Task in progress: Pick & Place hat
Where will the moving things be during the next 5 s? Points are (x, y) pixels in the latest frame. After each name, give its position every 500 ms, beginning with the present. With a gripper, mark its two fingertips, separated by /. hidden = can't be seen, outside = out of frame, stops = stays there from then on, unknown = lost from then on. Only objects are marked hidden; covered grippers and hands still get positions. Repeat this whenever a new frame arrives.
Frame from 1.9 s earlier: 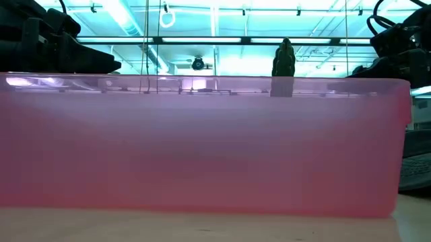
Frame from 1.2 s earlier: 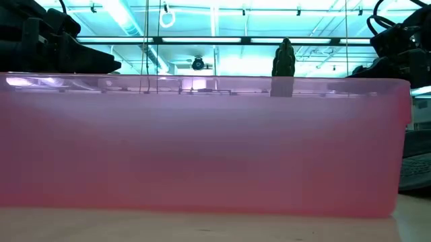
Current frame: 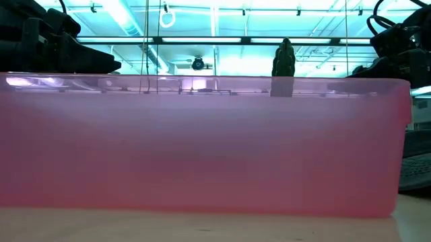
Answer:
robot's right gripper: (333, 83)/(327, 86) (333, 83)/(327, 86) (333, 83)/(327, 86) (333, 83)/(327, 86) (333, 83)/(327, 86) (333, 83)/(327, 86) (333, 83)/(327, 86) (333, 83)/(327, 86) (333, 83)/(327, 86) (333, 79)/(326, 82) outside

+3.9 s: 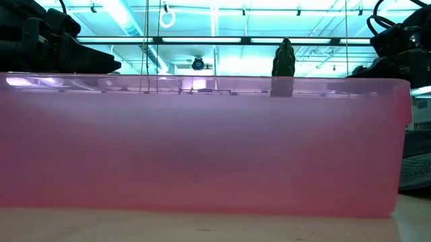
robot's right gripper: (333, 83)/(327, 86) (333, 82)/(326, 85) outside outside outside (344, 7)/(355, 11) (355, 26)/(365, 28) (363, 73)/(371, 71) (370, 106)/(372, 103) (357, 116)/(359, 115) (354, 142)/(354, 139)

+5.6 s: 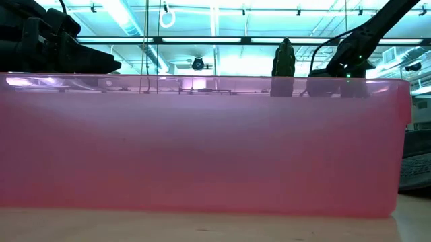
dark fabric hat: hidden hidden (318, 94) (267, 70) (247, 90) (243, 104) (243, 105) (239, 106) hidden hidden hidden
robot's right gripper: (355, 154)/(356, 151) (360, 138)/(361, 138) (314, 100)/(314, 100) (265, 70)/(265, 70) (243, 93)/(243, 93) (245, 100)/(245, 100) (245, 100)/(246, 101) (241, 97)/(244, 99) (235, 92)/(242, 97) (230, 87)/(235, 93) (225, 81)/(226, 84)

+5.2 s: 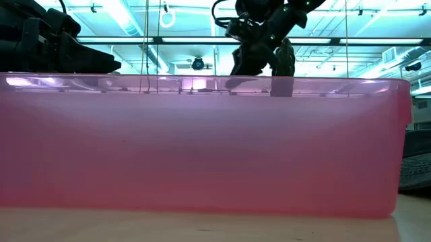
robot's right gripper: (229, 86)/(228, 85) (239, 109)/(234, 105) (236, 112)/(232, 107) (207, 68)/(208, 63) (219, 51)/(219, 50) (242, 93)/(238, 91) (235, 108)/(230, 106) (234, 123)/(229, 121) (215, 115)/(215, 115) (219, 126)/(219, 126) (213, 124)/(214, 121)

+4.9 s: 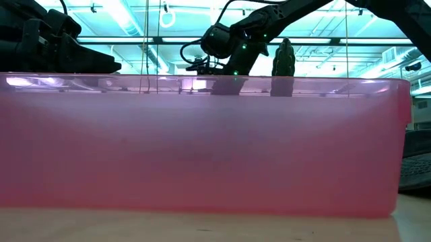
robot's right gripper: (210, 121)/(211, 120) (212, 112)/(215, 111) (207, 91)/(212, 92) (212, 22)/(213, 29) outside/(253, 1) outside outside outside outside outside/(351, 8) (360, 18)/(345, 31)

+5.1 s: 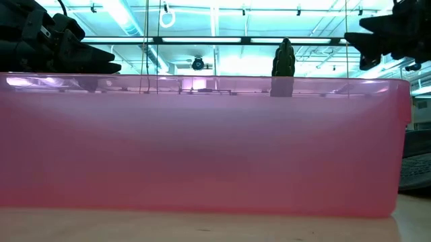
robot's left gripper: (120, 67)/(114, 58) (120, 67)/(114, 58) (120, 67)/(114, 58) (120, 68)/(113, 56) (120, 67)/(114, 53) (120, 62)/(114, 47) (103, 6)/outside outside outside outside outside
robot's right gripper: (359, 23)/(344, 36) (344, 56)/(335, 65) (343, 61)/(335, 70) (343, 61)/(335, 70) (343, 48)/(335, 64) (344, 60)/(335, 68) stops

